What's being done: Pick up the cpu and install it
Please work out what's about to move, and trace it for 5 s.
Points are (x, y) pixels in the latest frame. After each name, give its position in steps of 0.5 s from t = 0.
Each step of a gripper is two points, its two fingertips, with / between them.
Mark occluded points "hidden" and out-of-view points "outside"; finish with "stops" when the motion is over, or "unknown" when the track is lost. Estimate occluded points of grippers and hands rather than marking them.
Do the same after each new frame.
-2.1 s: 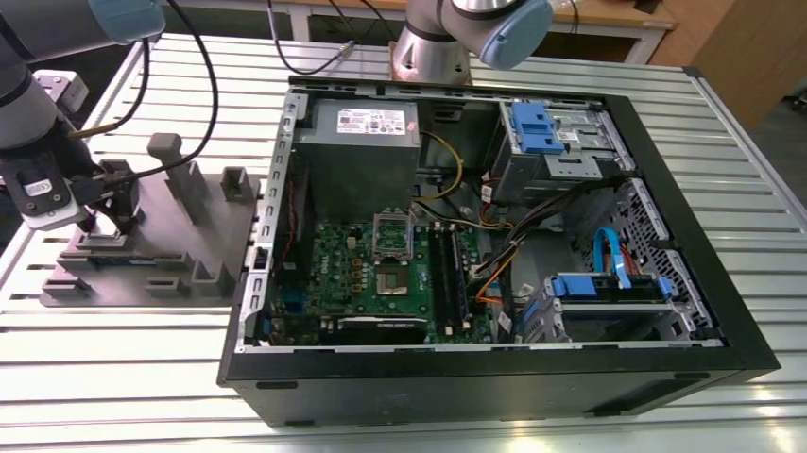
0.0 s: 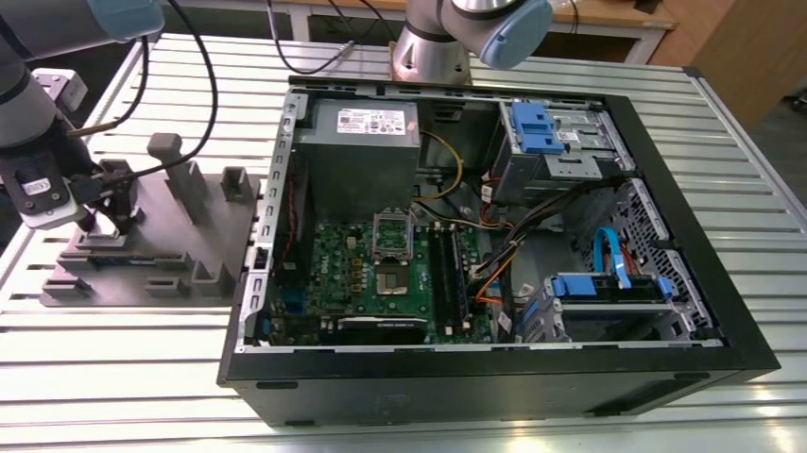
square silver CPU: (105, 229) (102, 226) (100, 224) (100, 223) (98, 221) (97, 221) (97, 220) stops

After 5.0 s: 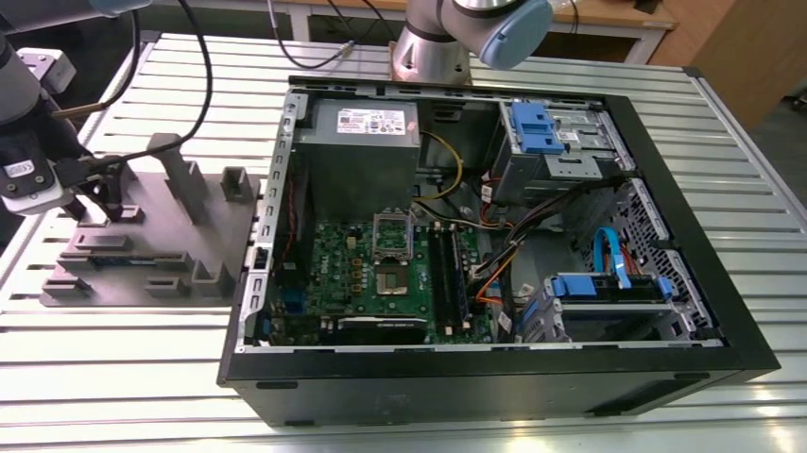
square silver CPU: (93, 215) (92, 214) (89, 211) (83, 205) (82, 204) (81, 203) (81, 201) (80, 200) (78, 199) (76, 196) (74, 194)
gripper: (120, 222)/(88, 221) (118, 220)/(87, 220) (117, 218)/(85, 218) (111, 212)/(78, 211) (110, 210)/(77, 210) (109, 210)/(76, 209) (109, 208)/(75, 208) stops

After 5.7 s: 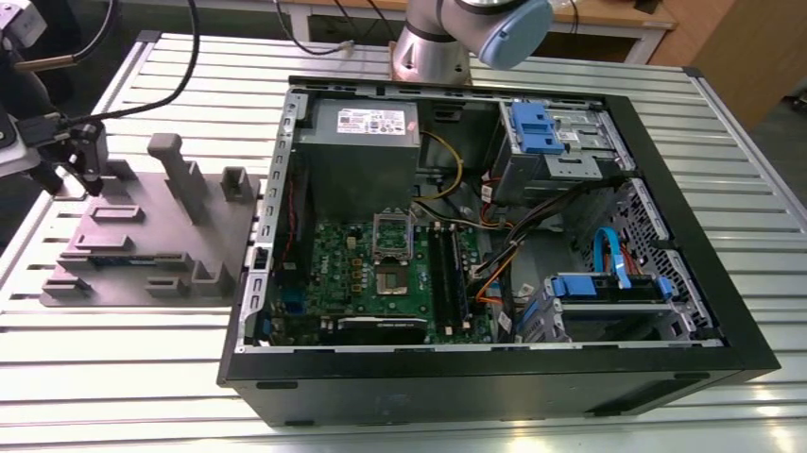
square silver CPU: (71, 190) (63, 182) (56, 174) (48, 166) (41, 158) (28, 144) (14, 128) (5, 113) (0, 104) stops
gripper: (99, 197)/(64, 196) (95, 192)/(60, 191) (90, 186)/(55, 185) (82, 177)/(46, 176) (74, 166)/(36, 165) (63, 152)/(23, 151) (51, 137)/(10, 136) (39, 123)/outside (30, 112)/outside stops

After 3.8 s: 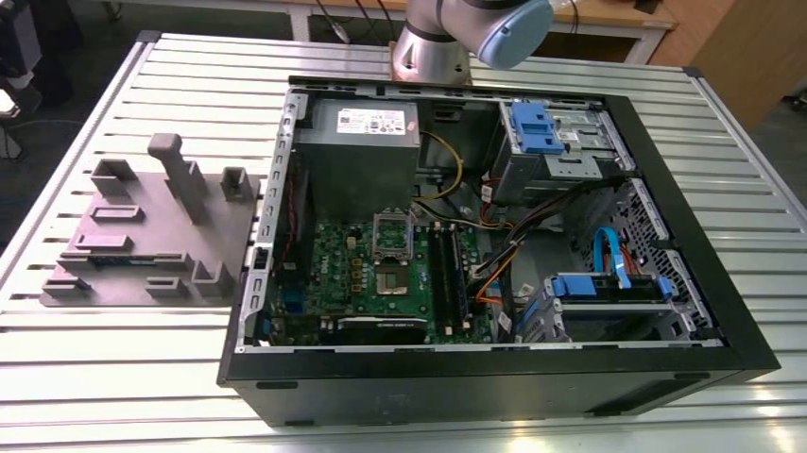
gripper: (32, 115)/outside (30, 112)/outside (30, 111)/outside (33, 112)/outside (36, 112)/outside (38, 112)/outside (41, 112)/outside (43, 112)/outside (45, 112)/(2, 110) stops

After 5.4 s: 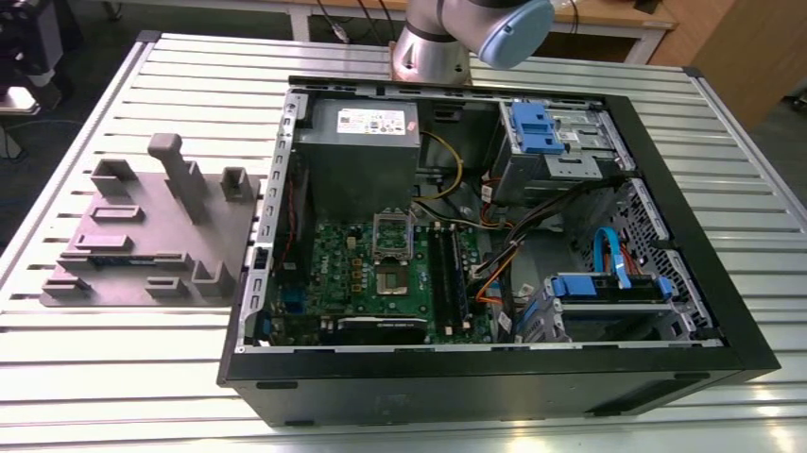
square silver CPU: (18, 102) (20, 102) (23, 102) (25, 102) (27, 102) (28, 103) (30, 103) (32, 103) stops
gripper: (52, 112)/(8, 110) (54, 112)/(10, 110) (56, 112)/(12, 110) (58, 112)/(15, 110) (61, 112)/(17, 110) (63, 112)/(19, 111) (64, 112)/(20, 111) stops

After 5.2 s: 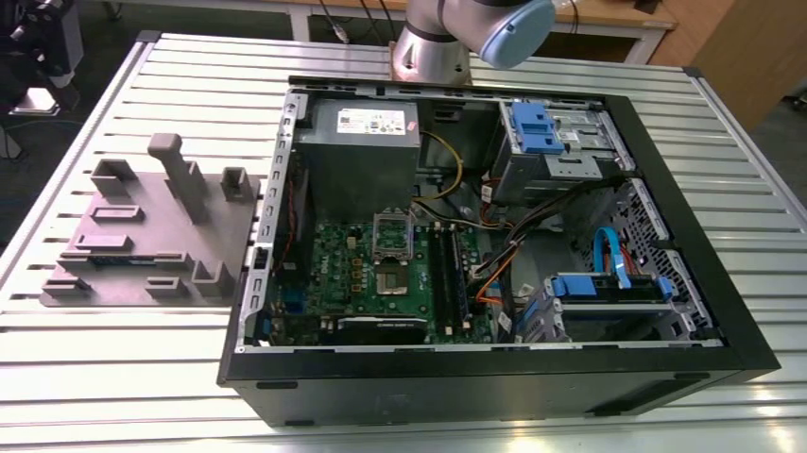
square silver CPU: (39, 103) (42, 103) (44, 103) (45, 103) (47, 103) (49, 103) (50, 103) stops
gripper: (70, 113)/(27, 111) (72, 113)/(29, 111) (76, 113)/(33, 111) (78, 113)/(35, 111) (80, 113)/(37, 111) (81, 113)/(38, 111) (83, 113)/(39, 111) stops

